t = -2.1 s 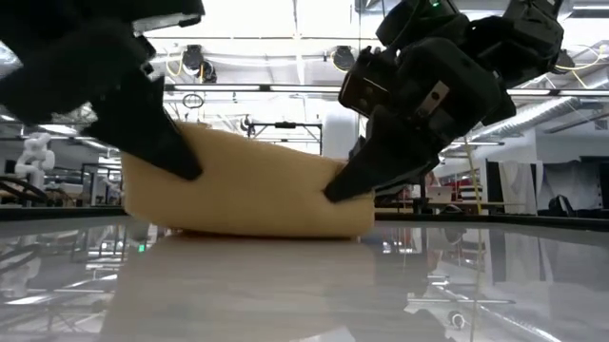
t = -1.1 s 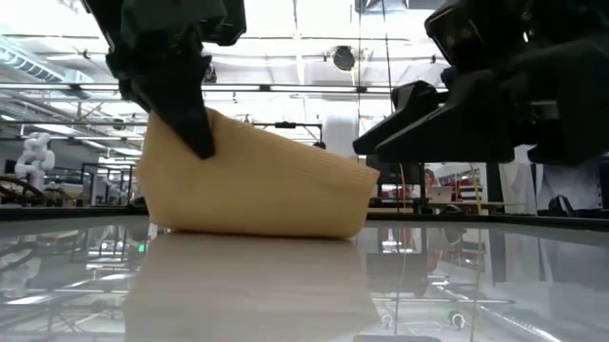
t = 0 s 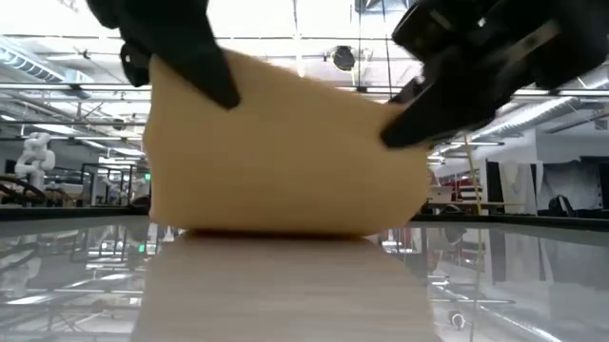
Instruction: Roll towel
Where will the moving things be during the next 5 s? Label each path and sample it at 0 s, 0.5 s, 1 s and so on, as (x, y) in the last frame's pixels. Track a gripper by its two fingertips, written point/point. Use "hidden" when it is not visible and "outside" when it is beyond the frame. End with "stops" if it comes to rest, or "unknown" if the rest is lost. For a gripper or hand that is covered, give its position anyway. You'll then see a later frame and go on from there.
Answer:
yellow waffle towel: (280, 155) (297, 164) (288, 192) (290, 199) (289, 197) (294, 211) (287, 216) (285, 217) (283, 218) (275, 220) (270, 222)
robot's left gripper: (228, 108)/(229, 107) (219, 157)/(219, 156) (216, 184)/(218, 183) (218, 179)/(228, 176) (226, 82)/(226, 73) (207, 170)/(207, 170) (185, 207)/(185, 207) (185, 209)/(185, 209) (185, 211)/(185, 211) stops
robot's right gripper: (379, 141)/(378, 141) (418, 144)/(418, 145) (404, 193)/(403, 194) (394, 215)/(393, 215) (392, 214)/(391, 214) (390, 213)/(390, 213) (384, 176)/(369, 188) (463, 115)/(404, 121) (402, 181)/(361, 173) (397, 210)/(349, 194) (397, 231)/(357, 220)

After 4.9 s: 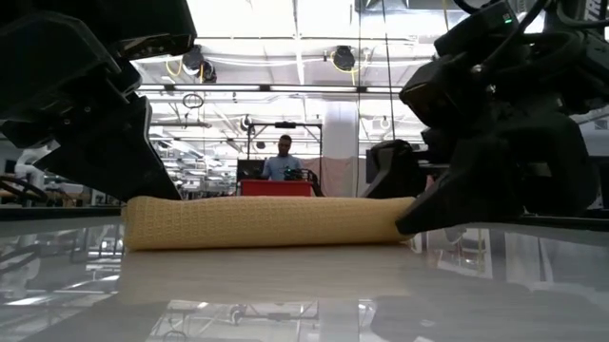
yellow waffle towel: (269, 221) (270, 220) (268, 217) (269, 217) (272, 218) (280, 206) (285, 208) (292, 205) (299, 203) (295, 206) (291, 208)
robot's left gripper: (183, 214)/(184, 215) (191, 198)/(191, 199) (186, 61)/(187, 45) (195, 170)/(188, 198) (185, 215)/(175, 249) (174, 216)/(174, 220) (189, 210)/(189, 212) (199, 164)/(200, 165) (210, 207)/(212, 208) stops
robot's right gripper: (396, 226)/(354, 215) (394, 248)/(362, 238) (383, 246)/(370, 242) (384, 247)/(372, 244) (387, 247)/(375, 245) (387, 207)/(375, 209) (389, 200)/(370, 202) (376, 164)/(373, 165) (381, 188)/(379, 188) (375, 205)/(372, 205) (395, 176)/(380, 177)

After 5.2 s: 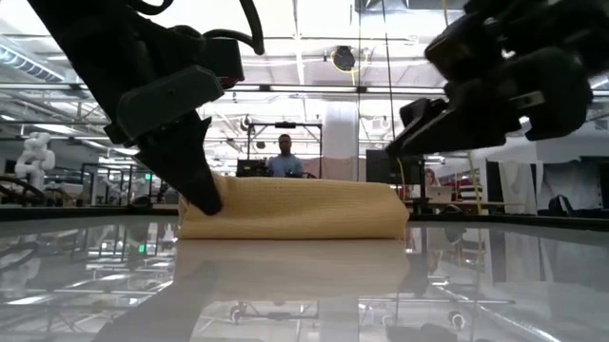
yellow waffle towel: (291, 208) (290, 209) (283, 211) (282, 209) (283, 213) (282, 212) (280, 210) (276, 209) (273, 207) (241, 201) (191, 192)
robot's left gripper: (211, 207)/(213, 208) (211, 207)/(213, 208) (213, 199)/(218, 202) (239, 106)/(251, 111) (209, 196)/(210, 197) (198, 103)/(204, 101) (201, 165)/(223, 177) (222, 213)/(232, 223) (211, 212)/(214, 213) (180, 197)/(184, 194) (131, 162)/(132, 156)
robot's right gripper: (400, 153)/(385, 155) (355, 176)/(354, 176) (344, 220)/(343, 220) (344, 222)/(344, 222) (345, 221)/(344, 221) (345, 221)/(345, 221) (344, 220)/(344, 220) (345, 221)/(345, 221) (425, 182)/(404, 177) (373, 199)/(339, 175) (331, 225)/(304, 199)

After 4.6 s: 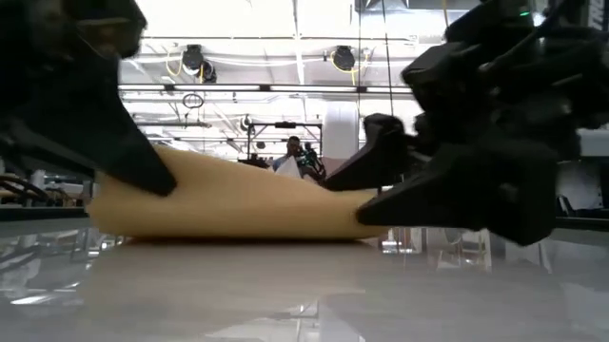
yellow waffle towel: (233, 199) (181, 190) (173, 190) (172, 199) (171, 207) (170, 211) (170, 215) (169, 217) (166, 216) stops
robot's left gripper: (168, 191)/(173, 187) (130, 163)/(131, 158) (119, 158)/(120, 143) (178, 26)/outside (174, 165)/(177, 160) (115, 210)/(116, 208) (102, 220)/(103, 218) (99, 222)/(99, 220) (99, 221)/(99, 219) (116, 92)/(105, 66) (111, 183)/(75, 200)
robot's right gripper: (357, 213)/(326, 186) (333, 225)/(304, 204) (325, 241)/(294, 228) (329, 249)/(297, 234) (335, 260)/(301, 241) (338, 262)/(302, 243) (335, 224)/(301, 208) (327, 140)/(281, 146) (285, 224)/(253, 215) (285, 231)/(257, 227) (287, 236)/(259, 231)

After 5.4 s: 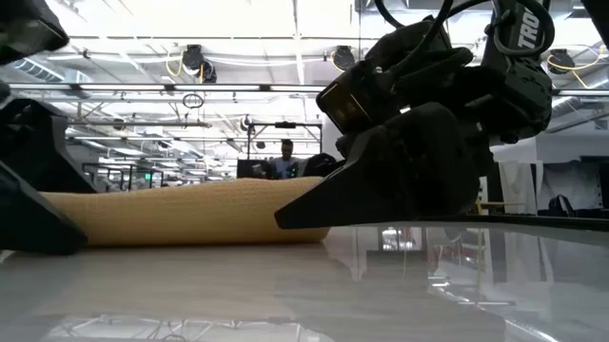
yellow waffle towel: (167, 215) (171, 207) (155, 202) (164, 177) (226, 183) (308, 195) (326, 201) (326, 202) (310, 199) (314, 180) (290, 166)
robot's left gripper: (111, 220)/(78, 250) (98, 230)/(87, 242) (69, 218)/(55, 225) (88, 189)/(78, 190) (200, 155)/(203, 154) (229, 151)/(233, 148) (236, 122)/(242, 112) (244, 173)/(262, 189) (266, 202)/(269, 202) (259, 138)/(259, 139) (199, 134)/(198, 134)
robot's right gripper: (285, 238)/(260, 233) (292, 216)/(271, 195) (295, 191)/(276, 178) (281, 161)/(281, 162) (307, 177)/(306, 177) (388, 189)/(388, 189) (416, 190)/(416, 190) (413, 189)/(413, 189) (408, 199)/(408, 199) (409, 174)/(409, 174) (388, 133)/(388, 134)

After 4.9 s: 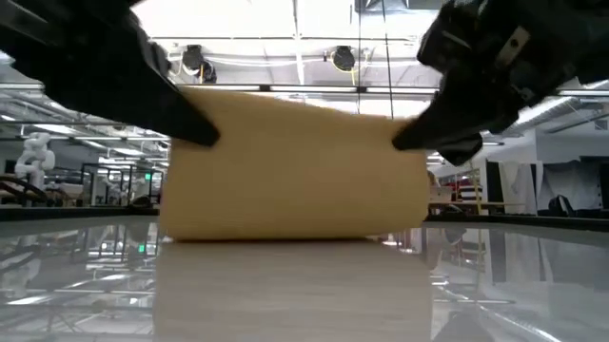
yellow waffle towel: (293, 168) (278, 155) (291, 175) (292, 175) (290, 165) (297, 174) (307, 192) (319, 191) (315, 188) (300, 215) (297, 212)
robot's left gripper: (217, 139)/(217, 139) (194, 108)/(193, 107) (147, 136)/(147, 127) (185, 214)/(186, 223) (204, 78)/(204, 73) (200, 101)/(212, 72) (260, 156)/(263, 154) (288, 193)/(289, 191) (245, 167)/(246, 165) (234, 215)/(236, 213) (235, 215)/(236, 214)
robot's right gripper: (397, 149)/(396, 150) (384, 127)/(384, 128) (389, 135)/(389, 136) (402, 140)/(401, 141) (391, 113)/(390, 114) (394, 134)/(394, 134) (394, 139)/(394, 140) (402, 168)/(402, 168) (409, 150)/(408, 151) (400, 198)/(395, 202) (405, 130)/(382, 139)

